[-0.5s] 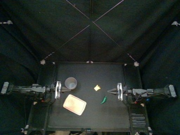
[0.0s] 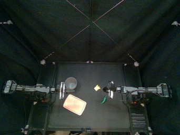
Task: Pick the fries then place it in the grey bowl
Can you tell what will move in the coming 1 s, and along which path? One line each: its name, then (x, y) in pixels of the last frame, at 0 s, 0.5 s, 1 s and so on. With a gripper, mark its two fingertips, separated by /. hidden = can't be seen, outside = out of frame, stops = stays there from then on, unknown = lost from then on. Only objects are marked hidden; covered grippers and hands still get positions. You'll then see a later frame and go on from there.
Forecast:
right gripper: (103, 90)/(103, 90) (102, 88)/(102, 91) (100, 86)/(100, 92)

